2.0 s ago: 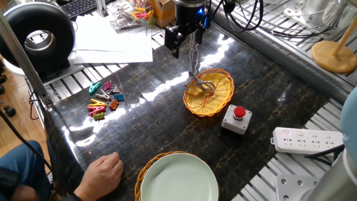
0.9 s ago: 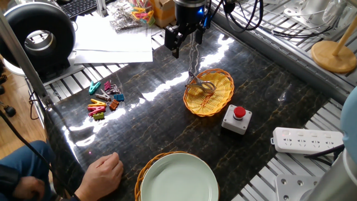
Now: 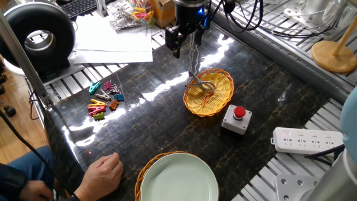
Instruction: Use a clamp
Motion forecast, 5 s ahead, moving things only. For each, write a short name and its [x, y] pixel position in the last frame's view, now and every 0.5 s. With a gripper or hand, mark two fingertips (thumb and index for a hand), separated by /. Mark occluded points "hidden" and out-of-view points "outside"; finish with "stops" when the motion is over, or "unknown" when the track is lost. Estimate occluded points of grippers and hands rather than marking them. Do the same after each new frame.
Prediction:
hand on the left: [47, 200]/[53, 197] [47, 196]/[53, 190] [48, 174]/[55, 166] [72, 156]/[77, 150] [84, 149]/[88, 144] stops
gripper: [186, 53]/[187, 53] [180, 44]/[181, 44] [185, 42]/[187, 41] [183, 48]/[197, 30] [184, 49]/[193, 34] [185, 49]/[193, 35] [184, 46]/[192, 33] [184, 46]/[193, 32] [185, 56]/[193, 42] [188, 67]/[195, 52] [192, 67]/[199, 52]

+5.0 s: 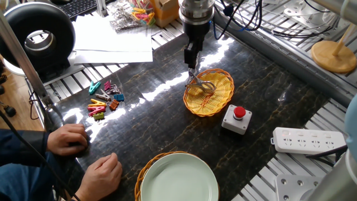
gripper: [192, 67]/[199, 52] [194, 68]/[201, 52] [191, 76]/[198, 61] [193, 84]/[199, 68] [192, 89]/[198, 72] [189, 89]/[195, 73] [187, 89]/[193, 73] [187, 88]/[192, 73] [188, 85]/[191, 77] [189, 82]/[189, 81] [189, 81]/[189, 81]

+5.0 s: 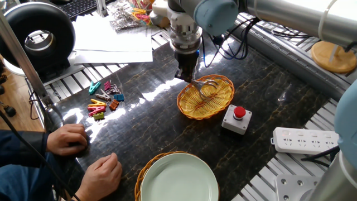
metal spring clamp: [201, 87] [202, 81] [202, 71] [202, 68] [202, 72] [202, 75] [201, 76] stops
gripper: [188, 81]/[189, 81] [188, 74]/[189, 74] [190, 66]/[190, 66] [190, 65]/[190, 65] [189, 70]/[189, 68] [188, 73]/[190, 68] [189, 73]/[190, 68] [186, 76]/[189, 66] [185, 76]/[188, 66] [186, 77]/[189, 62] [186, 77]/[188, 60]

